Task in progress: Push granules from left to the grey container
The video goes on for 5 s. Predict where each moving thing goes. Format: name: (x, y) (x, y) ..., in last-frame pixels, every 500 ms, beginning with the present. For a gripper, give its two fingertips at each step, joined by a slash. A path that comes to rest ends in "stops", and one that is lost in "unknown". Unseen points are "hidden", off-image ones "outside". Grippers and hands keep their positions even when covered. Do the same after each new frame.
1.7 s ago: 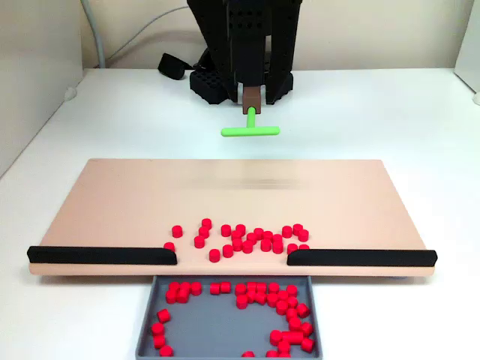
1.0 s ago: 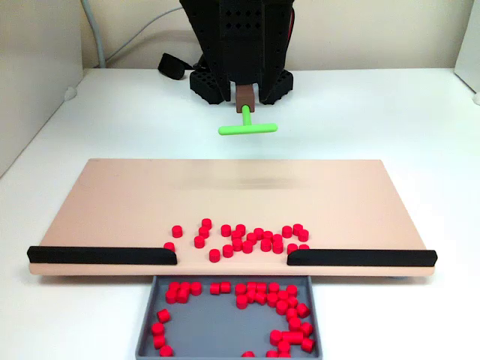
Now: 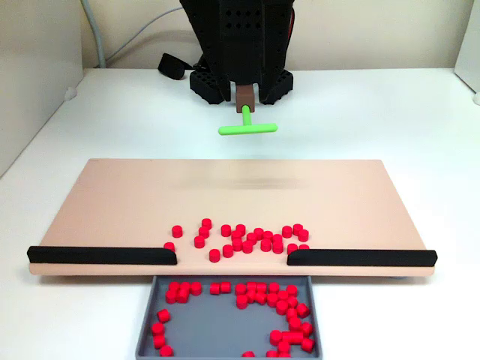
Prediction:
green T-shaped pusher with brown handle: (246, 112) (251, 108) (255, 104) (255, 109) (274, 124) (315, 155) (338, 178) (352, 189) (366, 200) (365, 215) (361, 221)
black robot gripper: (229, 100)/(263, 102) (235, 96)/(268, 98) (242, 93)/(273, 94) (252, 91)/(282, 99) (284, 101)/(310, 117) (333, 132)/(354, 152) (362, 153)/(381, 178) (378, 165)/(396, 191) (395, 177)/(411, 204) (394, 192)/(410, 219) (390, 198)/(405, 226)

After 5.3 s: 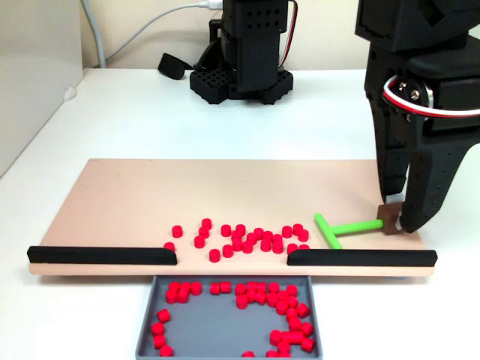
green T-shaped pusher with brown handle: (364, 226) (359, 229) (358, 229) (351, 230) (344, 231) (337, 231) (334, 231) (321, 234) (316, 236) (314, 237) (311, 238)
red granule: (298, 229) (298, 229) (298, 229) (298, 229) (294, 229) (288, 229) (284, 229) (270, 227) (265, 226) (262, 226) (258, 226)
red granule: (303, 236) (303, 236) (303, 236) (303, 236) (297, 236) (290, 236) (286, 236) (273, 236) (268, 236) (265, 236) (262, 236)
red granule: (287, 232) (287, 232) (287, 232) (287, 232) (285, 232) (280, 233) (277, 233) (264, 232) (260, 231) stops
red granule: (304, 250) (304, 250) (304, 250) (304, 250) (302, 250) (295, 251) (292, 252) (280, 261) (270, 290) stops
red granule: (292, 249) (292, 249) (292, 249) (292, 249) (290, 249) (284, 250) (280, 252) (270, 256) (269, 257) stops
red granule: (277, 247) (277, 247) (277, 247) (277, 247) (277, 247) (275, 247) (274, 247) (272, 248) (271, 248) (269, 250) (267, 251)
red granule: (277, 240) (277, 240) (277, 240) (277, 240) (277, 240) (277, 240) (276, 240) (270, 242) (268, 242) (266, 243) (264, 244)
red granule: (265, 245) (265, 245) (265, 245) (265, 245) (265, 245) (265, 245) (263, 245) (261, 245) (259, 246) (257, 247) (255, 248)
red granule: (268, 236) (268, 236) (268, 236) (268, 236) (268, 236) (268, 236) (267, 236) (262, 238) (259, 238) (255, 238) (252, 238)
red granule: (258, 233) (258, 233) (258, 233) (258, 233) (258, 233) (258, 233) (258, 233) (254, 232) (251, 232) stops
black robot gripper: (393, 202)/(408, 230) (387, 206)/(401, 235) (387, 206)/(401, 236) (381, 208)/(394, 238) (374, 209)/(386, 239) (367, 210)/(379, 240) (364, 211)/(376, 241) (352, 213)/(363, 243) (348, 214)/(359, 244) (344, 214)/(357, 244) (340, 214)/(354, 243)

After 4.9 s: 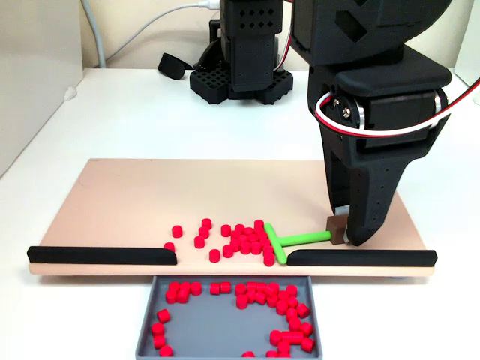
green T-shaped pusher with brown handle: (312, 238) (309, 238) (307, 239) (303, 239) (299, 238) (295, 238) (307, 163) (318, 89) (290, 71) (234, 91) (220, 95)
red granule: (263, 236) (259, 238) (257, 240) (252, 242) (247, 244) (243, 245) stops
red granule: (257, 232) (255, 232) (251, 235) (247, 236) (243, 237) (239, 238) stops
red granule: (270, 291) (270, 291) (269, 322) (269, 324) stops
red granule: (269, 259) (269, 261) (249, 310) (251, 308) (252, 307) stops
red granule: (268, 250) (266, 252) (264, 255) (260, 257) (257, 258) (253, 260) stops
red granule: (265, 243) (263, 245) (260, 247) (256, 249) (252, 250) (247, 251) stops
red granule: (256, 247) (253, 249) (251, 252) (248, 254) (244, 257) stops
red granule: (253, 238) (249, 238) (245, 240) (241, 242) (237, 243) (233, 245) stops
red granule: (248, 232) (245, 233) (242, 234) (241, 232) (239, 229) stops
red granule: (243, 239) (239, 240) (235, 240) (232, 240) (230, 240) stops
red granule: (245, 247) (243, 247) (241, 248) (239, 249) (237, 250) stops
red granule: (234, 245) (232, 245) (229, 246) (227, 246) (225, 247) stops
black robot gripper: (341, 214)/(355, 244) (336, 213)/(353, 242) (331, 213)/(350, 241) (328, 213)/(347, 241) (324, 212)/(343, 240) (321, 211)/(340, 239) (314, 145)/(339, 161) (307, 78)/(337, 82) (273, 63)/(307, 63) (223, 82)/(256, 83) (209, 85)/(242, 87)

